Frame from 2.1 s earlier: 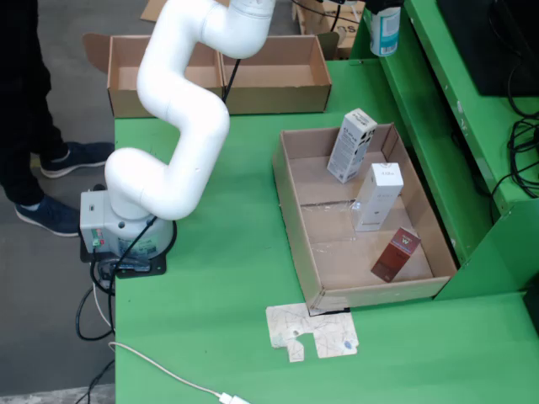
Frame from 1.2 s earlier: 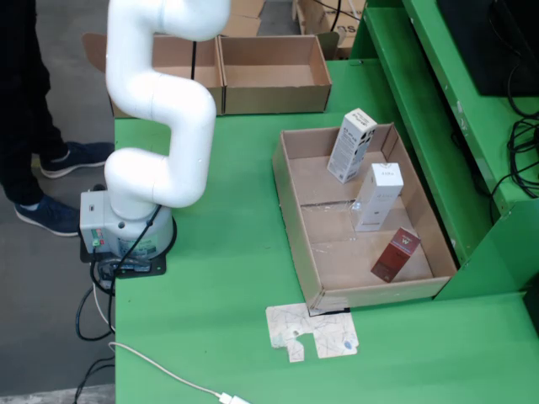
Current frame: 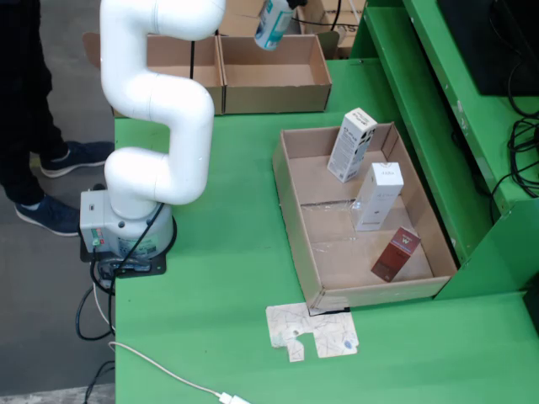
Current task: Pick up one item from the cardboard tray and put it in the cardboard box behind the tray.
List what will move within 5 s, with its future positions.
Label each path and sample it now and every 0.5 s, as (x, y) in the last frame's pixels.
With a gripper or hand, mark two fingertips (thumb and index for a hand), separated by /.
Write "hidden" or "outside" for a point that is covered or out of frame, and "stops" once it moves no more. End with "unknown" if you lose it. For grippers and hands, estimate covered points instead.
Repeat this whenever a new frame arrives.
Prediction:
white and teal bottle: (278, 16) (268, 21) (261, 23) (258, 19) (256, 14) (257, 12) (264, 13) (271, 10) (276, 9) (283, 9) (296, 7)
black robot gripper: (294, 8)/(278, 0) (283, 11)/(269, 2) (277, 13)/(264, 3) outside outside outside outside outside outside outside outside

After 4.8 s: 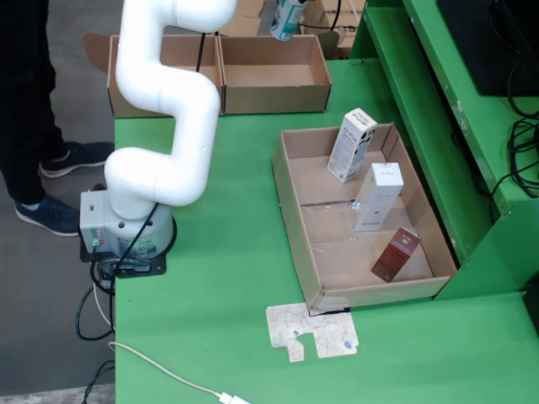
white and teal bottle: (292, 8) (301, 6) (297, 3) (279, 7) (267, 22) (256, 47) (252, 58) (259, 51) (263, 48) (264, 52) (266, 56)
black robot gripper: outside outside outside outside (282, 22)/(269, 10) (276, 43)/(263, 30) (272, 53)/(258, 40) (279, 48)/(265, 35) (281, 46)/(268, 33) (282, 51)/(270, 38) (284, 56)/(272, 42)

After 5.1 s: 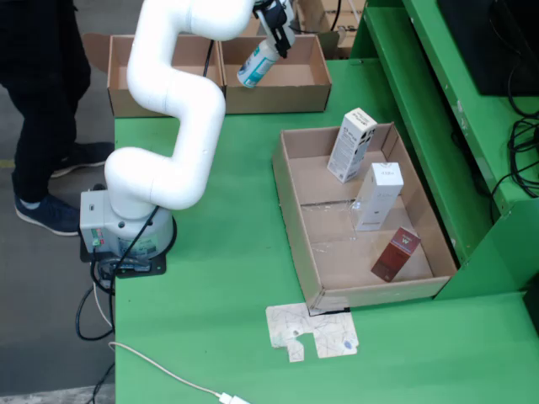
white and teal bottle: (266, 57) (272, 51) (275, 47) (275, 48) (274, 48) (274, 44) (278, 37) (272, 45) (266, 49) stops
black robot gripper: (284, 57)/(272, 43) (288, 52)/(276, 38) (291, 50)/(279, 36) (290, 50)/(278, 37) (289, 50)/(277, 37) (288, 47)/(277, 34) (290, 41)/(279, 29) (285, 48)/(274, 35) (280, 52)/(269, 39) stops

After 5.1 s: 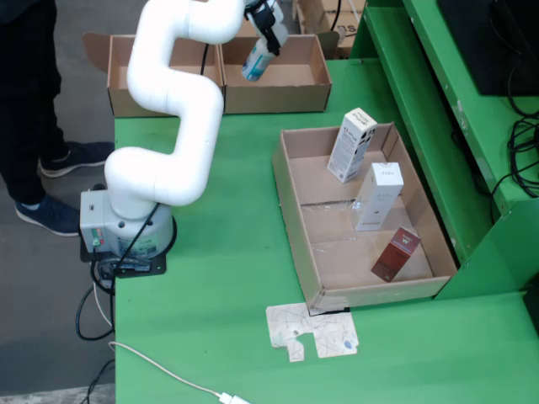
white and teal bottle: (264, 52) (263, 56) (259, 62) (259, 62) (260, 59) (263, 47) (262, 54) (259, 65) stops
black robot gripper: (276, 55)/(265, 41) (275, 58)/(263, 45) (271, 62)/(259, 49) (271, 62)/(259, 49) (272, 60)/(260, 46) (274, 49)/(263, 35) (273, 56)/(262, 42) (272, 66)/(261, 52) stops

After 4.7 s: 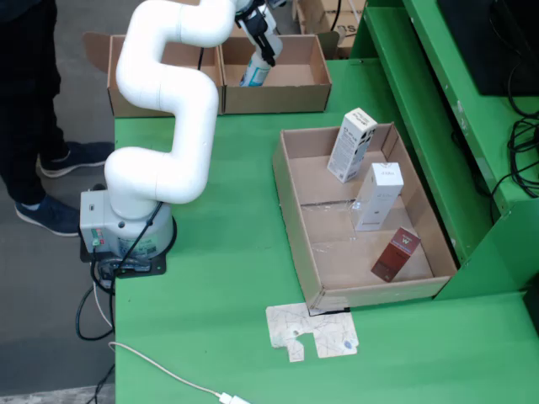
white and teal bottle: (259, 65) (259, 65) (263, 66) (249, 65) (246, 68) (243, 72) stops
black robot gripper: (272, 66)/(261, 52) (272, 66)/(261, 52) (273, 66)/(261, 51) (275, 72)/(259, 45) (275, 72)/(259, 45) (275, 72)/(259, 45) (275, 72)/(259, 45) (277, 74)/(261, 46) (282, 82)/(269, 55) (289, 92)/(277, 65) (299, 105)/(288, 78)

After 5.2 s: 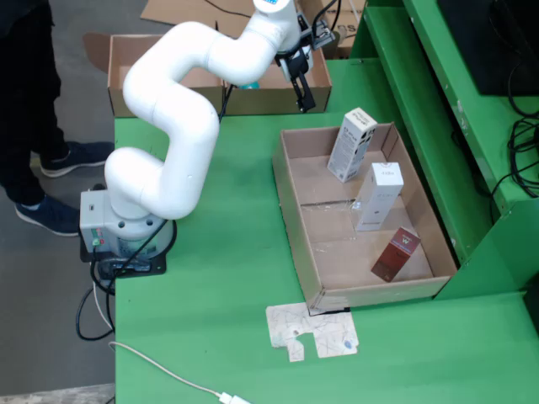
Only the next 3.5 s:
black robot gripper: (306, 112)/(296, 85) (313, 130)/(305, 104) (315, 136)/(307, 109) (314, 152)/(307, 124) (313, 173)/(306, 145) (312, 200)/(306, 171) (311, 221)/(305, 191) (306, 232)/(300, 201)
human hand: outside outside outside (106, 389)/(87, 389) (107, 384)/(94, 391) (107, 381)/(99, 393) stops

